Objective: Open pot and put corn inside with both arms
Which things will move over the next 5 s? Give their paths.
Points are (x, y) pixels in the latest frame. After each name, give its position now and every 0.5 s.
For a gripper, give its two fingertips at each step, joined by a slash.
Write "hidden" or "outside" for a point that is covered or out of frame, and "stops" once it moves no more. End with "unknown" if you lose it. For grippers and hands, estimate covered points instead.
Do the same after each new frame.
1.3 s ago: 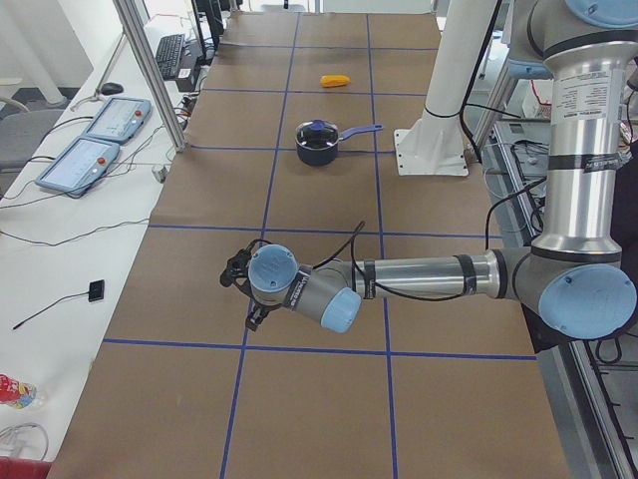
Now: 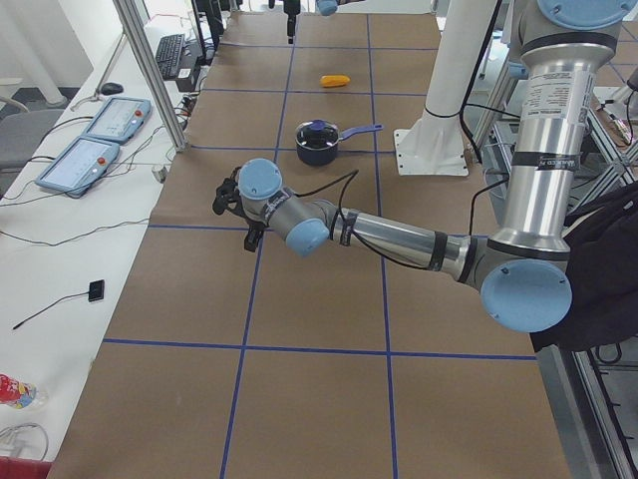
robot's left gripper: (254, 248)/(266, 220) (265, 199)/(273, 173) (288, 152)/(293, 130) (305, 134)/(308, 114) (305, 125)/(306, 105) (301, 120)/(302, 102) (305, 124)/(306, 108) (309, 130)/(311, 114) (314, 135)/(316, 119) (315, 136)/(316, 122) (313, 130)/(314, 118)
robot's right gripper: (289, 42)/(291, 34) (305, 55)/(306, 46) (315, 71)/(317, 62) (323, 80)/(323, 70) (329, 83)/(328, 72) (330, 84)/(329, 77) (329, 83)/(329, 78) (325, 76)/(324, 72) (321, 71)/(321, 67) stops

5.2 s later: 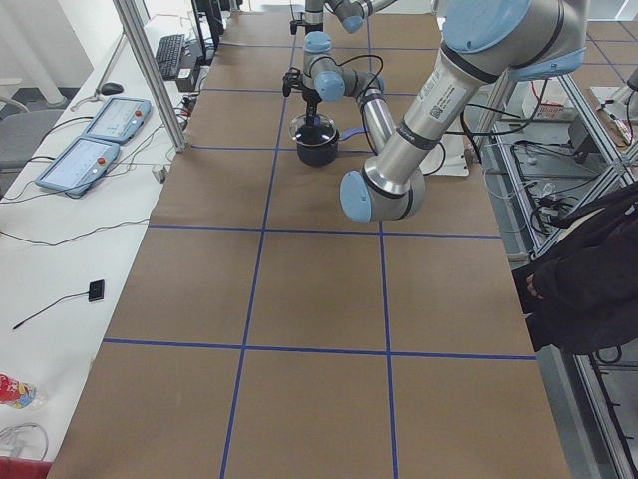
glass lid with blue knob: (312, 128) (304, 158) (297, 189) (289, 220) (291, 262) (294, 280) (296, 284) stops
yellow corn cob: hidden hidden hidden (318, 94) (321, 105) (322, 114) (323, 121) (323, 125) (321, 130) (318, 138) (317, 142)
robot's left gripper: (309, 132)/(311, 120) (302, 150)/(306, 137) (292, 179)/(298, 166) (284, 218)/(293, 204) (282, 263)/(292, 248) (289, 284)/(299, 268) (290, 285)/(300, 270) stops
robot's right gripper: (311, 68)/(311, 65) (303, 71)/(304, 68) (306, 85)/(308, 82) (309, 95)/(311, 91) (313, 107)/(315, 102) (314, 117)/(316, 112) (316, 124)/(317, 119) (315, 129)/(317, 123) (312, 129)/(314, 122) (303, 124)/(308, 112) (299, 120)/(303, 108)

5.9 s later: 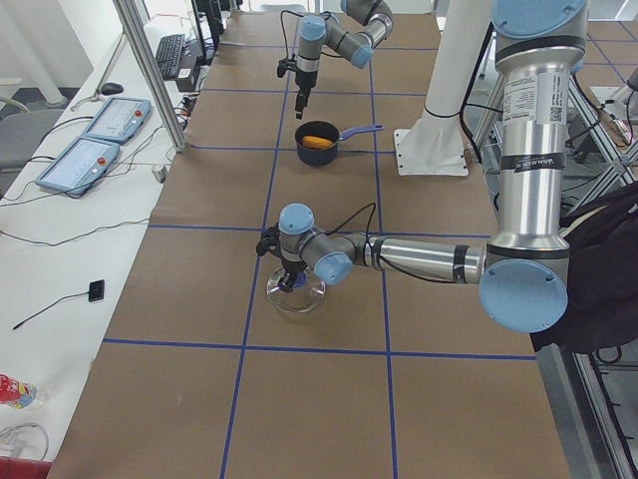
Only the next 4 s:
robot's left gripper: (289, 289)/(299, 274) (287, 290)/(300, 269) (286, 283)/(301, 260) (278, 283)/(293, 258) (264, 301)/(283, 275) (255, 312)/(277, 285) stops
robot's right gripper: (297, 118)/(302, 106) (296, 118)/(301, 106) (285, 104)/(289, 92) (269, 68)/(271, 57) (269, 40)/(270, 30) (282, 21)/(282, 13) (293, 12)/(294, 5) (298, 11)/(300, 3) (298, 10)/(300, 3)

